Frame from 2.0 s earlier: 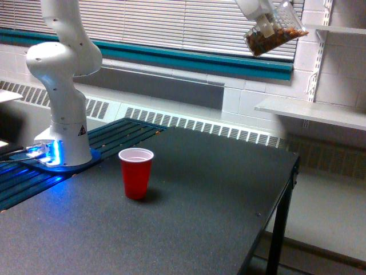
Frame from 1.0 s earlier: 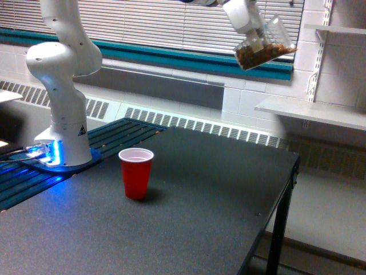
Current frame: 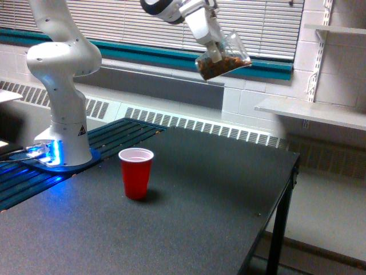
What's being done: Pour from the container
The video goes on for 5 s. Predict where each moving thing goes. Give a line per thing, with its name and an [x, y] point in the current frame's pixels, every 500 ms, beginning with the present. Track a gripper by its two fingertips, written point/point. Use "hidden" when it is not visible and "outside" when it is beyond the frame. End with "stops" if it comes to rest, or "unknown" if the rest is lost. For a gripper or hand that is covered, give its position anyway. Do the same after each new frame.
clear glass container: [223, 57] [207, 62] [194, 63] [180, 64] [169, 66] [160, 69] [155, 72] [154, 73] stops
brown almonds: [220, 66] [203, 72] [190, 74] [176, 75] [165, 77] [159, 80] [156, 82] stops
gripper: [222, 63]/[223, 63] [205, 71]/[206, 71] [193, 70]/[194, 70] [178, 71]/[179, 72] [165, 73]/[167, 73] [158, 76]/[160, 75] [152, 79]/[155, 79] stops

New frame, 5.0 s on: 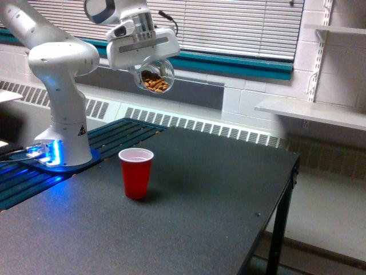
clear glass container: [154, 76] [154, 80] [156, 88] [157, 92] [159, 85] [156, 82] [154, 84] [157, 89] [161, 94] [157, 97] [142, 96]
brown almonds: [154, 82] [154, 87] [154, 94] [156, 98] [157, 92] [155, 88] [154, 93] [158, 108] [162, 122] [161, 131] [151, 133]
gripper: [152, 81]/[154, 80] [152, 84]/[154, 83] [153, 91]/[156, 91] [155, 95]/[157, 94] [157, 89]/[160, 88] [155, 83]/[157, 82] [153, 85]/[156, 84] [155, 93]/[158, 92] [159, 98]/[162, 97] [155, 101]/[158, 100] [127, 96]/[130, 96]

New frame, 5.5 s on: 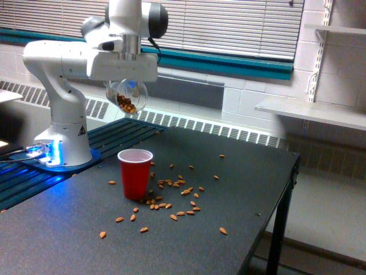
clear glass container: [127, 96] [120, 109] [109, 119] [93, 127] [81, 126] [100, 125] [107, 128] [114, 130] [119, 131] [120, 130] [121, 129]
brown almonds: [141, 135] [135, 143] [126, 148] [116, 152] [111, 151] [121, 152] [126, 155] [130, 158] [135, 161] [136, 162] [138, 163]
gripper: [123, 97]/[125, 97] [117, 112]/[120, 112] [105, 117]/[107, 117] [92, 124]/[95, 124] [82, 123]/[85, 123] [98, 123]/[101, 123] [109, 125]/[112, 126] [112, 129]/[114, 129] [115, 130]/[118, 130] [117, 127]/[119, 127] [117, 127]/[119, 126]

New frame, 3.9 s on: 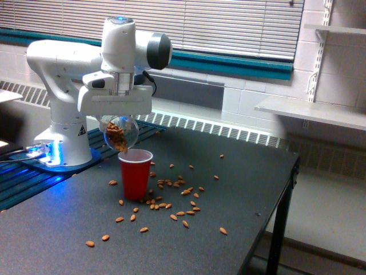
clear glass container: [119, 132] [120, 130] [121, 129] [120, 129] [120, 131] [121, 131] [124, 129] stops
brown almonds: [134, 160] [136, 162] [137, 163] [137, 164] [137, 165] [139, 169] [142, 172] [143, 176] [144, 182] [146, 187] [146, 189]
gripper: [114, 130]/[117, 130] [117, 128]/[119, 128] [117, 126]/[119, 126] [116, 127]/[119, 127] [114, 129]/[116, 129] [116, 129]/[118, 129] [119, 127]/[121, 126] [120, 126]/[122, 125] [119, 127]/[121, 126] stops

